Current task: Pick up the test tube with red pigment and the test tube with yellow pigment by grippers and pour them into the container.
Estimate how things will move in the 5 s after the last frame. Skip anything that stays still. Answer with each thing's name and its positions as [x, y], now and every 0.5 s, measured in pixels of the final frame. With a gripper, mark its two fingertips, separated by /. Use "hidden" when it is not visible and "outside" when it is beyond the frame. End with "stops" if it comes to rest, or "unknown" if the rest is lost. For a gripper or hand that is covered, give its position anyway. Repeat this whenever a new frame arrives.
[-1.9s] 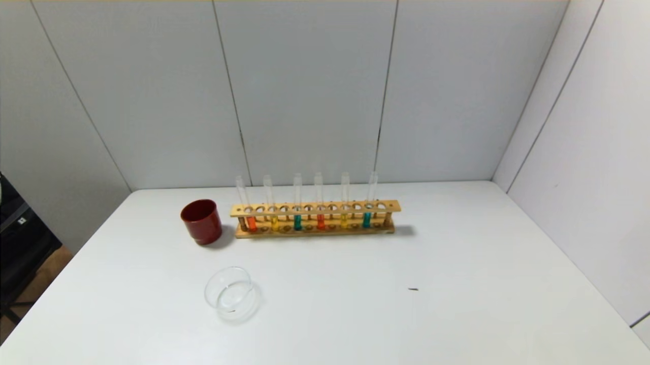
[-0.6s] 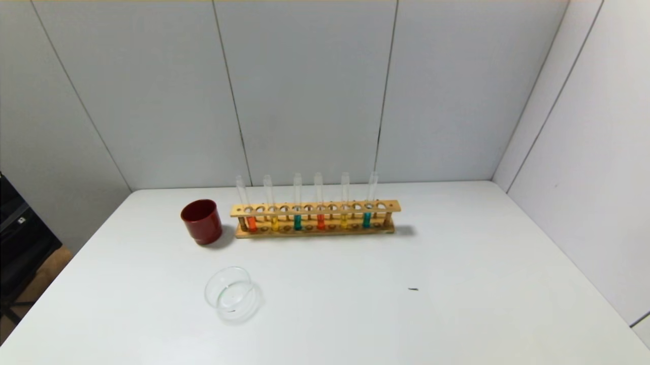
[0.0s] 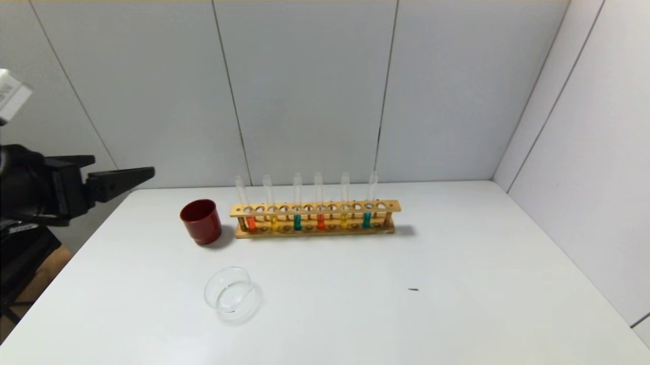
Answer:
test tube with red pigment: [246, 204] [246, 204] [246, 204] [246, 204] [246, 204] [246, 204] [246, 204] [243, 194] [236, 167] [207, 172] [170, 192]
robot's left gripper: [90, 164]/[143, 174] [168, 171]/[209, 174] [196, 184]/[232, 187] [215, 190]/[249, 191] [224, 192]/[256, 194] [231, 191]/[259, 193] [245, 188]/[251, 189] [245, 180]/[251, 180] [239, 149]/[245, 149] [218, 136]/[225, 138] [179, 183]/[185, 188]

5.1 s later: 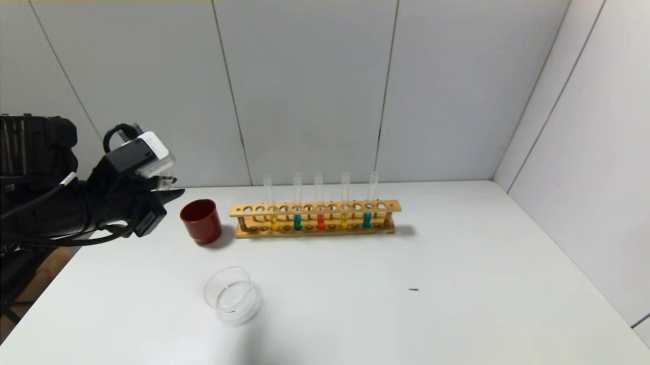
test tube with red pigment: [160, 198] hidden hidden [189, 223] [198, 223] [200, 218] [203, 220] [205, 220] [207, 221] [210, 221] [213, 219]
robot's left gripper: [176, 184]/[181, 191] [193, 213]/[195, 222] [199, 223]/[199, 232] [212, 232]/[209, 240] [218, 236]/[214, 243] [218, 231]/[214, 238] [220, 233]/[215, 239] [220, 232]/[215, 238] [221, 235]/[216, 240] [224, 235]/[219, 240] [227, 233]/[222, 237]

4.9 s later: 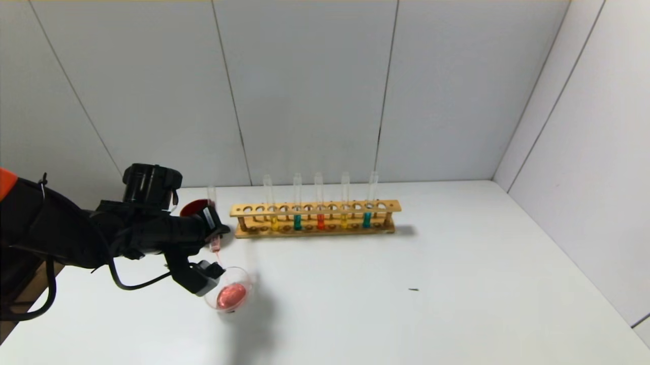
test tube with red pigment: [213, 219] [213, 220] [213, 221] [209, 218] hidden [194, 164] [194, 171] [193, 178] [193, 185] [197, 194] [199, 198]
robot's left gripper: [227, 233]/[222, 238] [228, 234]/[222, 238] [228, 233]/[223, 238] [226, 234]/[221, 239] [213, 184]/[214, 192] [203, 143]/[210, 148] [184, 144]/[191, 147] [193, 155]/[199, 157] [200, 168]/[206, 170] [205, 179]/[210, 181] [206, 185]/[211, 186]

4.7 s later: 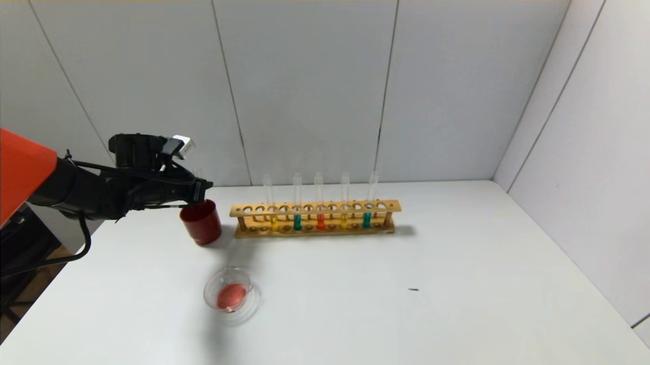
robot's left gripper: [206, 183]/[211, 184] [207, 187]/[212, 188] [208, 187]/[214, 189] [209, 192]/[214, 193] [209, 193]/[214, 194] [208, 190]/[214, 192] [201, 185]/[220, 190] [191, 175]/[224, 183] [198, 161]/[233, 170] [225, 181]/[260, 193] [243, 180]/[275, 191]

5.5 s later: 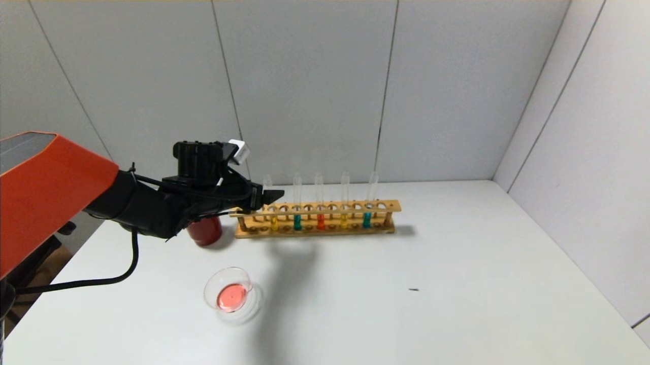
test tube with yellow pigment: [271, 204] [271, 204] [271, 204] [271, 204] [267, 190] [248, 179] [219, 176] hidden hidden hidden [194, 221]
robot's left gripper: [251, 184]/[282, 193] [254, 189]/[285, 197] [264, 186]/[284, 191] [271, 187]/[276, 188] [268, 174]/[273, 175] [258, 143]/[264, 145] [229, 160]/[234, 164] [211, 173]/[213, 181] [211, 206]/[210, 214] [209, 220]/[207, 227] [210, 233]/[206, 240]

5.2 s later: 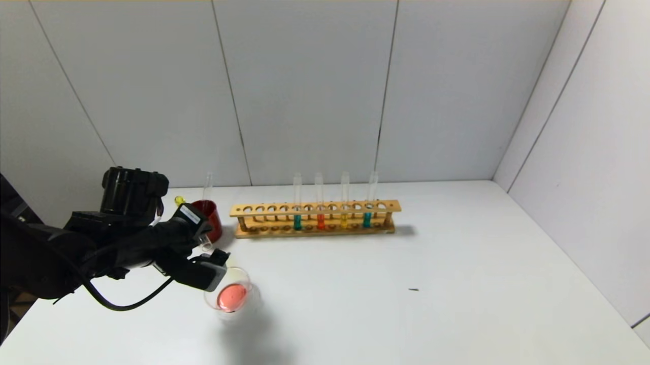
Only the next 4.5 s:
test tube with yellow pigment: [194, 221] [194, 214] [195, 207] [195, 202] [194, 205] [194, 204] [192, 204] hidden [176, 191] [173, 187]
robot's left gripper: [210, 232]/[206, 239] [208, 228]/[203, 235] [208, 229]/[203, 235] [210, 215]/[205, 220] [209, 220]/[204, 224] [209, 219]/[203, 223] [210, 219]/[204, 224] [205, 211]/[204, 219] [193, 178]/[200, 183] [167, 170]/[174, 171]

